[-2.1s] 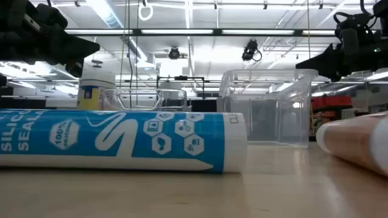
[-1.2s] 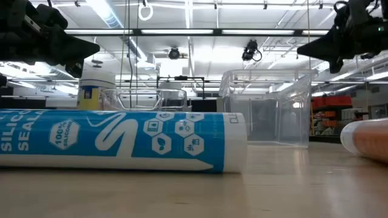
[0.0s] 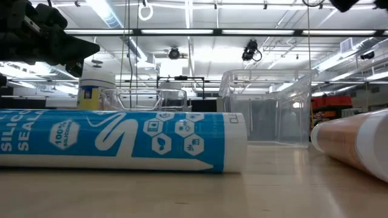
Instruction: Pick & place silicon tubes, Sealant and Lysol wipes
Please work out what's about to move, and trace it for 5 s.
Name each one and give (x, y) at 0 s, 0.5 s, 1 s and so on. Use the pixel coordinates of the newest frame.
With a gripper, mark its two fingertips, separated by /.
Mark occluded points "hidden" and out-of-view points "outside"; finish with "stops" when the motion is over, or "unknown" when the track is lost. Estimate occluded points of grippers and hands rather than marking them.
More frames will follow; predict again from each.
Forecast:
orange sealant tube: (356, 141) (363, 141) (370, 140) (369, 140) (364, 141) (363, 141) (364, 141) (364, 140) (351, 141) (330, 143) (306, 146)
blue silicone sealant tube: hidden hidden hidden hidden hidden hidden hidden hidden hidden (372, 115) (367, 125)
robot's left gripper: (99, 50)/(99, 49) (99, 50)/(99, 49) (99, 51)/(98, 51) (99, 52)/(98, 51) (99, 52)/(98, 51) (99, 50)/(98, 50) (99, 45)/(99, 45) (99, 45)/(99, 45) (99, 45)/(99, 44) (99, 42)/(98, 42) (96, 38)/(95, 37)

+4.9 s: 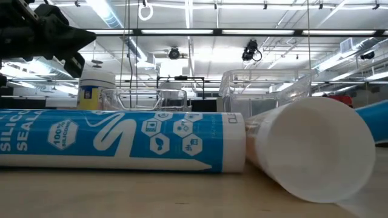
orange sealant tube: (303, 147) (321, 145) (340, 141) (343, 140) (339, 140) (338, 140) (336, 140) (333, 140) stops
blue silicone sealant tube: (367, 125) hidden hidden hidden hidden (355, 115) (345, 83) (322, 51) (289, 32) (260, 17) (235, 20)
robot's left gripper: (96, 38)/(95, 37) (96, 38)/(95, 38) (96, 39)/(95, 38) (96, 42)/(95, 41) (96, 43)/(95, 43) (96, 43)/(95, 42) (96, 43)/(95, 42) (95, 33)/(95, 32) (101, 17)/(98, 13) (129, 9)/outside outside
robot's right gripper: outside outside outside (347, 143)/(363, 143) (353, 161)/(363, 157) (344, 145)/(353, 145) (318, 98)/(327, 106) (278, 31)/(285, 43) (253, 20)/(260, 25) outside (208, 1)/(217, 5)

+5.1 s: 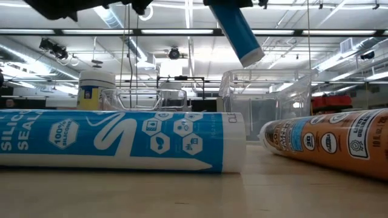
blue silicone sealant tube: (230, 22) (223, 28) (219, 25) (217, 20) (215, 17) (216, 19) (213, 20) (200, 22) (173, 37) (157, 56) (164, 87)
robot's left gripper: outside outside outside outside outside outside outside outside (169, 12)/(169, 8) (156, 37)/(157, 33) (167, 65)/(169, 61)
robot's right gripper: (204, 2)/(214, 6) (200, 13)/(209, 17) (198, 10)/(206, 15) outside outside/(199, 3) outside/(199, 4) outside/(201, 9) (193, 6)/(203, 13) (202, 9)/(210, 15) (207, 15)/(215, 21) (209, 15)/(216, 21)

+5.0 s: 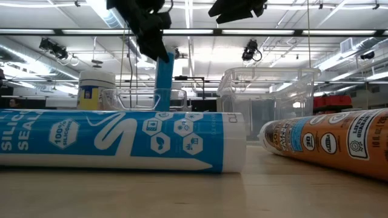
blue silicone sealant tube: (164, 87) (174, 94) stops
robot's left gripper: (167, 65)/(169, 61) (177, 78)/(179, 74) (176, 79)/(179, 74) (173, 80)/(176, 76) (165, 54)/(167, 49) outside outside stops
robot's right gripper: (209, 15)/(216, 21) (209, 15)/(216, 21) (209, 15)/(216, 21) (209, 16)/(217, 22) (210, 17)/(217, 23) (210, 18)/(212, 28) (202, 45)/(204, 52) (193, 81)/(195, 84) (191, 85)/(192, 84) (180, 56)/(187, 56) (179, 113)/(187, 103)

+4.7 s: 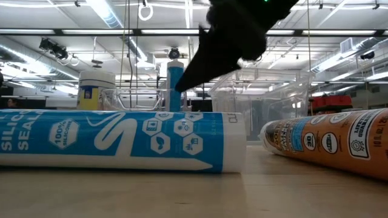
robot's left gripper: outside outside outside outside outside (122, 2)/(121, 1) (122, 56)/(106, 48) (123, 95)/(104, 92) (124, 119)/(106, 122) (124, 137)/(105, 143) (124, 142)/(104, 147)
robot's right gripper: (176, 91)/(183, 84) (181, 119)/(188, 109) (185, 144)/(191, 132) (188, 149)/(193, 141) (208, 157)/(209, 148) (221, 151)/(216, 139) (222, 130)/(218, 118) (229, 122)/(225, 107) (231, 121)/(226, 105) (229, 119)/(226, 103) (228, 117)/(225, 101)

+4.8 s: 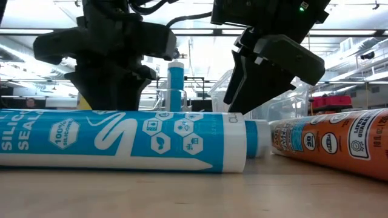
blue silicone sealant tube: (179, 138) (180, 138) (180, 138) (176, 124) (168, 101) (152, 83) (158, 64) (165, 50) (167, 45) (170, 38) (187, 15)
robot's left gripper: (126, 141)/(108, 146) (116, 146)/(87, 151) (133, 149)/(110, 154) (121, 150)/(103, 155) (117, 114)/(96, 113) (103, 82)/(82, 78) (115, 64)/(97, 59) (124, 50)/(106, 42) (125, 50)/(107, 42) (144, 5)/outside outside
robot's right gripper: (229, 119)/(225, 103) (225, 106)/(223, 91) (226, 106)/(224, 92) (226, 107)/(224, 92) (221, 104)/(221, 90) (213, 79)/(219, 63) (180, 47)/(192, 38) (169, 69)/(181, 63) (168, 68)/(177, 66) (171, 65)/(179, 61) (179, 38)/(190, 33)

